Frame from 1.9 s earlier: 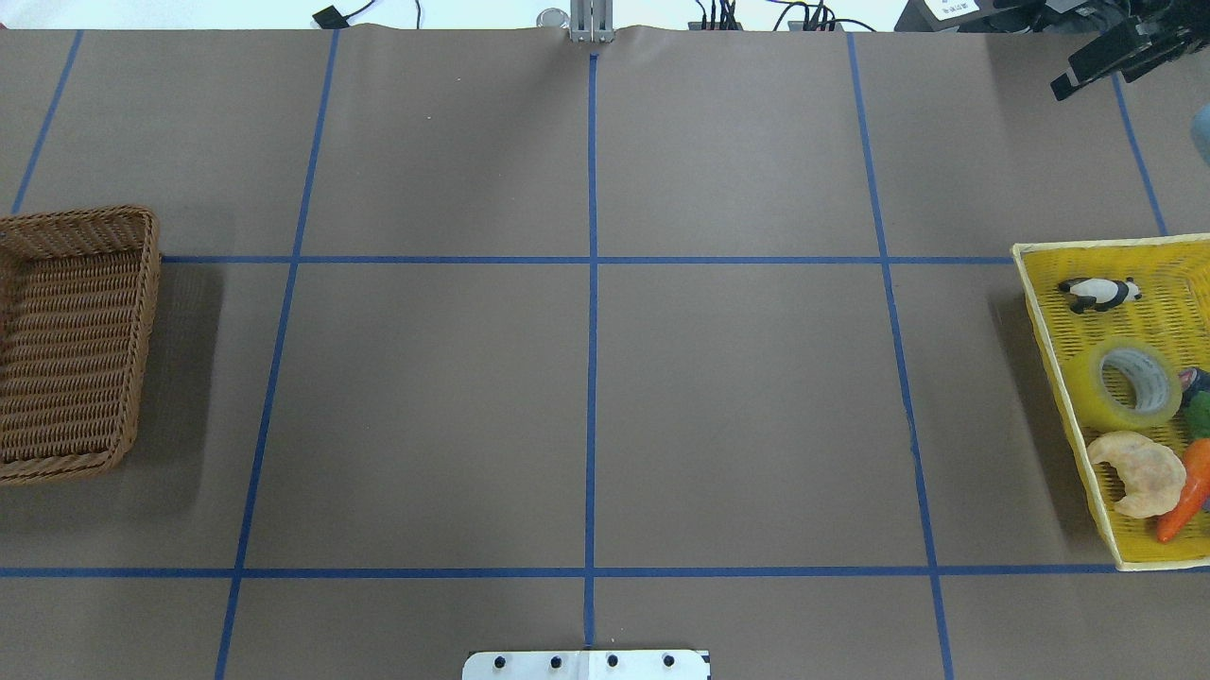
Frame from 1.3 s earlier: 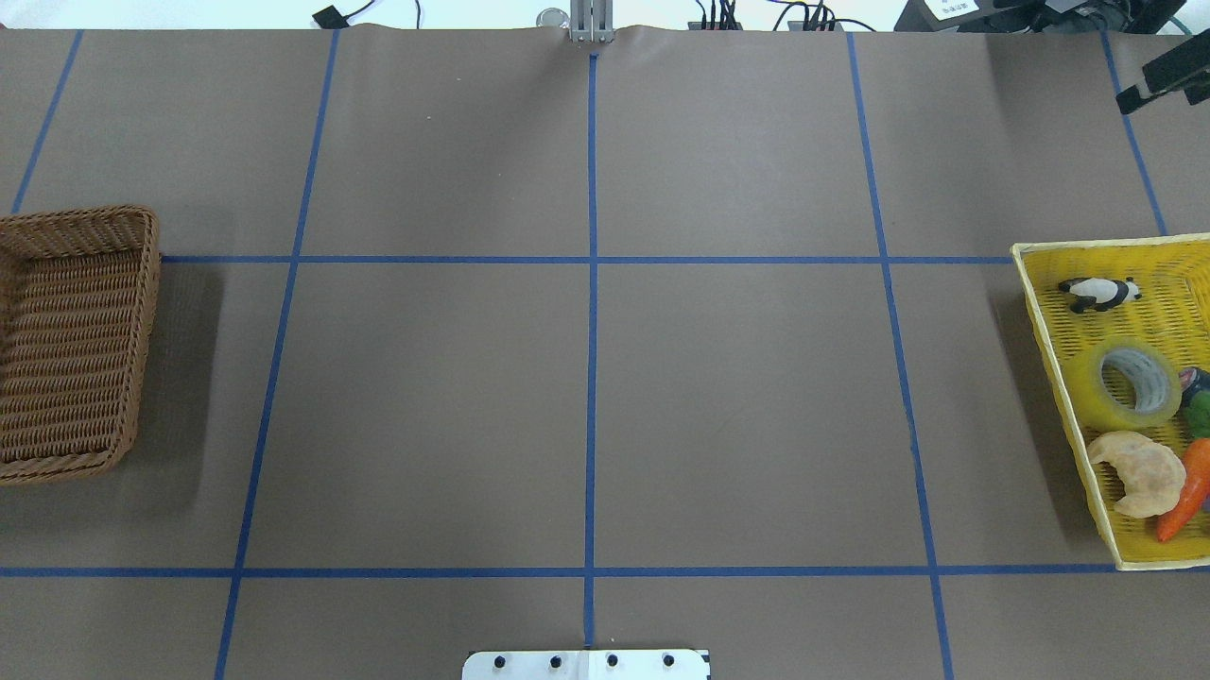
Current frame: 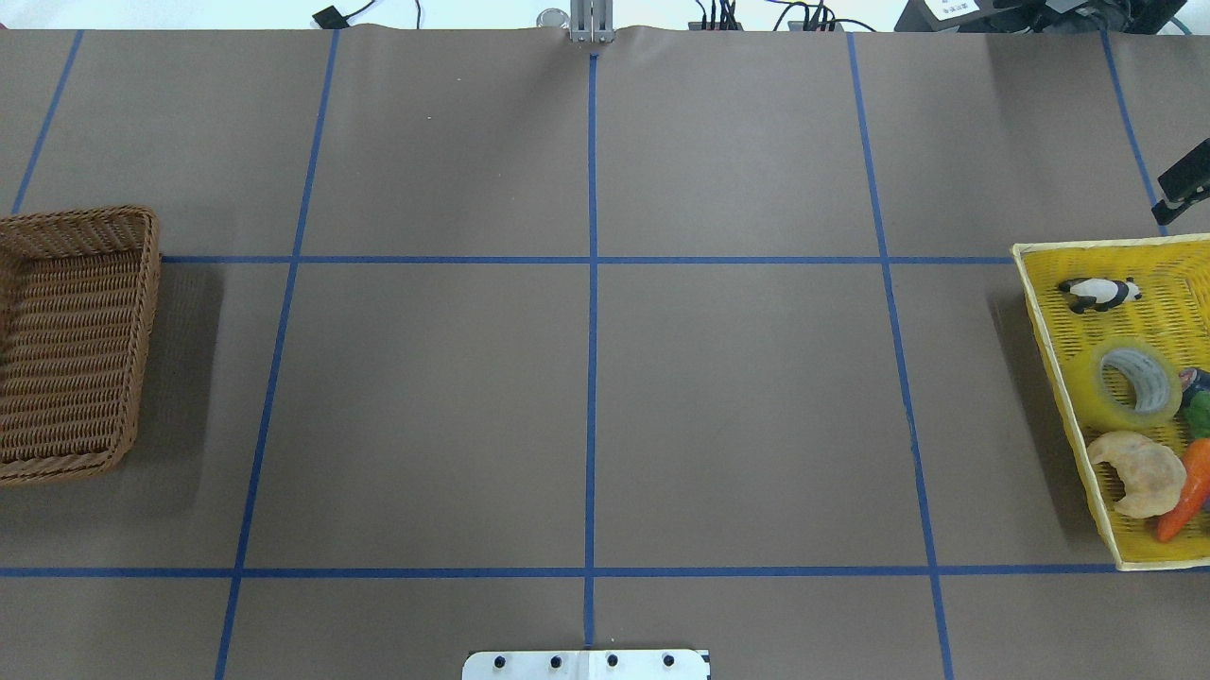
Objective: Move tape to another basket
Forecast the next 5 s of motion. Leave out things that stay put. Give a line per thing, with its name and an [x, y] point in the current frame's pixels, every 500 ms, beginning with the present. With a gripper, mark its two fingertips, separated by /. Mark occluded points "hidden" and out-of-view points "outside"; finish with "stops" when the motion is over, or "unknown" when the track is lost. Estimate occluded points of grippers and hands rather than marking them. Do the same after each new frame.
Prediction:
yellow tape roll: [1125, 385] [1125, 385] [1125, 385] [1125, 385] [1125, 385] [1130, 387] [1122, 367] [1099, 319] [1076, 272] [965, 262] [848, 255]
robot's left gripper: outside outside outside outside outside outside outside outside outside outside [30, 214]/[78, 186]
robot's right gripper: [1160, 219]/outside [1174, 243]/outside [1193, 327]/outside [1147, 383]/[1196, 349] [1140, 390]/[1183, 354] [1138, 383]/[1166, 360] [1159, 363]/[1169, 356] [1145, 300]/[1155, 297] [1039, 266]/[1047, 269] [909, 262]/[917, 269] [850, 282]/[855, 292]

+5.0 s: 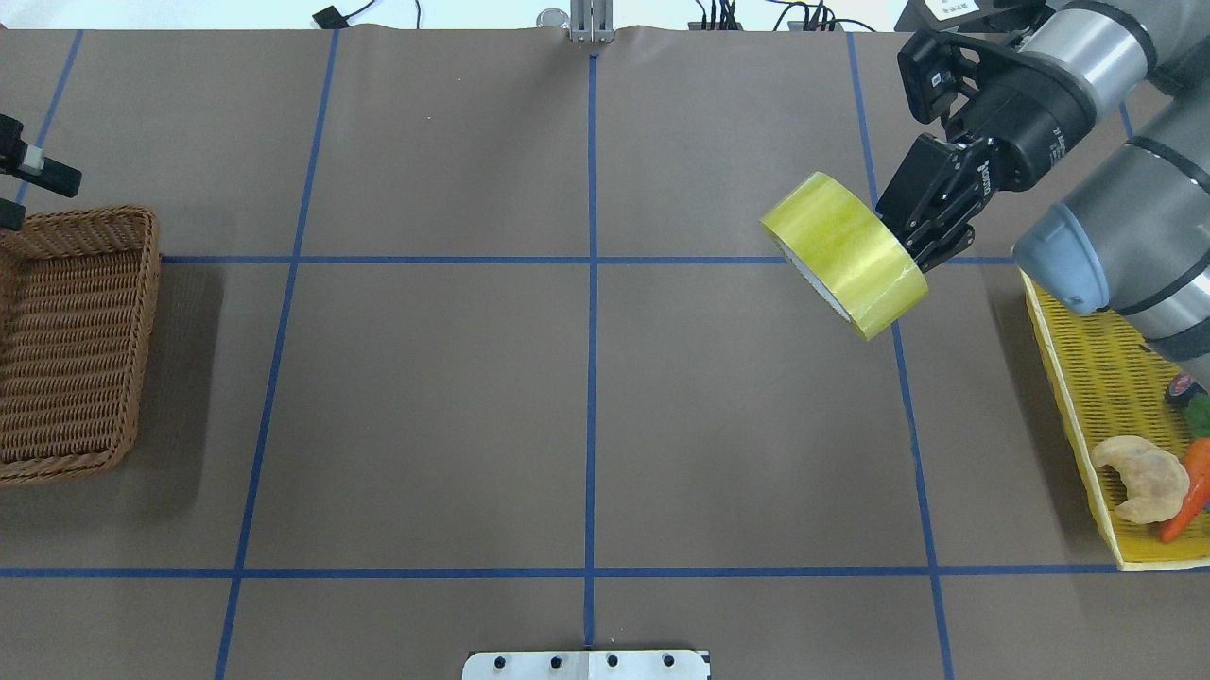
yellow tape roll: [845, 255] [799, 203] [755, 153] [688, 103] [624, 68] [564, 56] [509, 71] [457, 96] [418, 117] [408, 126] [408, 130]
robot's left gripper: [32, 215]/[81, 186] [99, 223]/[141, 191] [111, 222]/[150, 194] [115, 219]/[154, 191] [117, 218]/[156, 189] [151, 188]/[194, 144] [224, 178]/[261, 121] [306, 177]/[308, 89] [352, 157]/[335, 44] [391, 158]/[371, 45] [401, 137]/[390, 66]
robot's right gripper: [849, 282]/[855, 292] [806, 246]/[810, 259] [772, 186]/[775, 200] [725, 136]/[726, 153] [615, 104]/[619, 125] [538, 93]/[543, 114] [476, 115]/[480, 135] [444, 142]/[448, 160] [425, 158]/[430, 176] [415, 169]/[419, 187] [414, 171]/[419, 188]

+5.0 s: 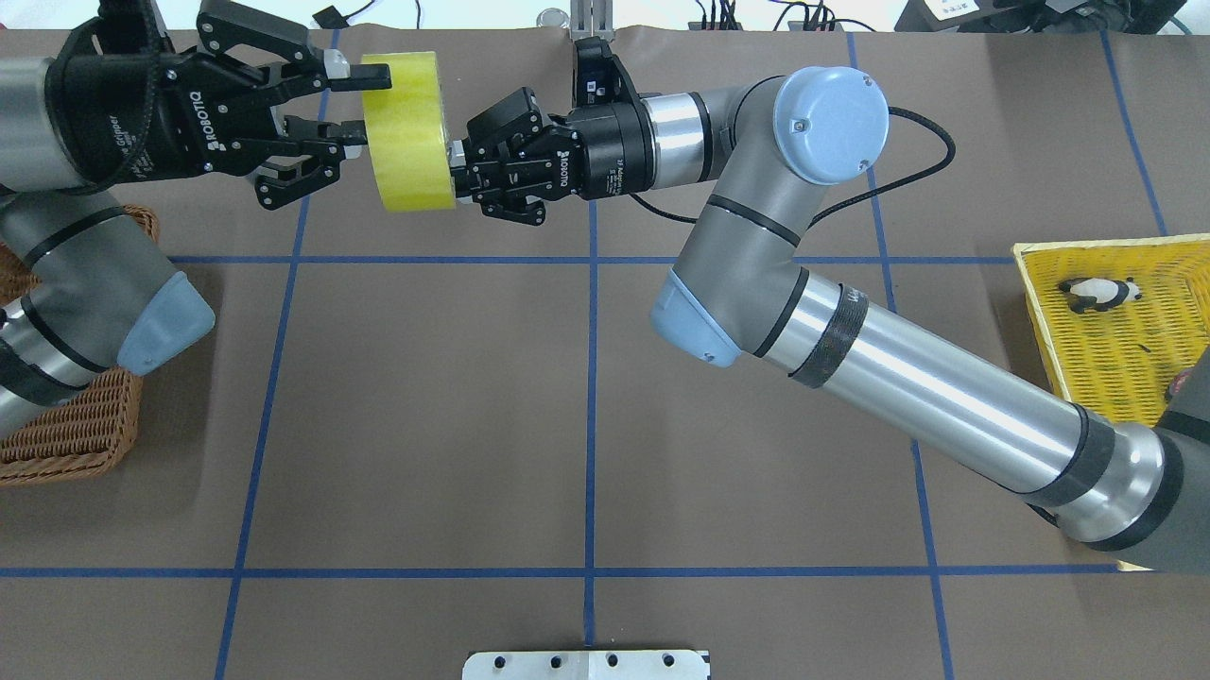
yellow tape roll: [408, 130] [406, 144] [379, 180] [332, 185] [241, 199] [132, 225] [46, 257] [16, 261] [0, 264] [0, 274] [1, 292]
robot's left gripper: [401, 136]/[390, 68] [398, 119]/[392, 85] [362, 140]/[355, 112] [305, 149]/[296, 125] [217, 166]/[210, 147] [142, 208]/[143, 198] [60, 252]/[68, 248] [5, 259]/[17, 258] outside/[6, 258] outside outside
robot's right gripper: [414, 171]/[419, 188] [403, 157]/[412, 187] [446, 116]/[463, 194] [549, 128]/[559, 204] [676, 134]/[686, 198] [797, 137]/[810, 185] [902, 138]/[920, 174] [981, 149]/[1006, 175] [1009, 158]/[1053, 188] [1036, 170]/[1102, 190] [1068, 179]/[1141, 181]

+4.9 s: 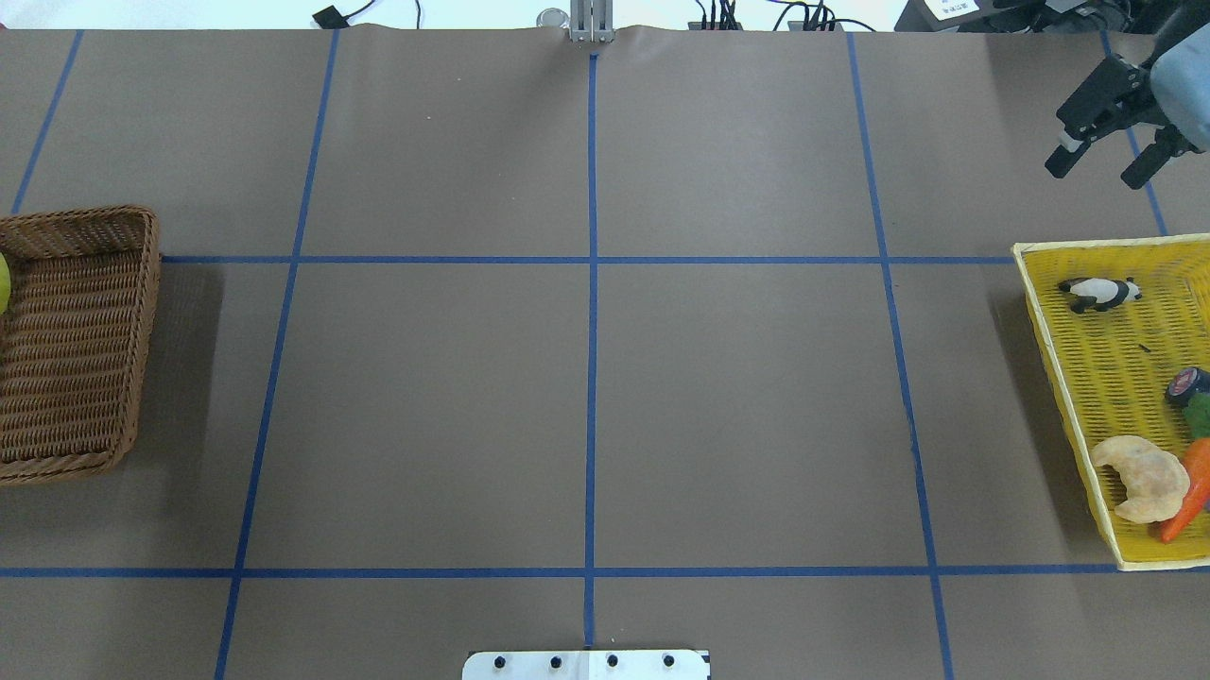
yellow tape roll: [0, 283] [5, 318] [36, 361] [46, 369] [59, 364] stops
robot's left gripper: outside [8, 314]/[26, 311] [63, 346]/[81, 343] [78, 359]/[96, 357] [73, 353]/[119, 347] [17, 305]/[89, 303] outside/[33, 275] outside outside outside outside
robot's right gripper: [1061, 178]/[1133, 184] [1083, 184]/[1158, 179] [1100, 193]/[1173, 183] [1101, 195]/[1175, 185] [1101, 194]/[1174, 184] [1121, 199]/[1192, 185] [1186, 242]/outside outside outside outside outside

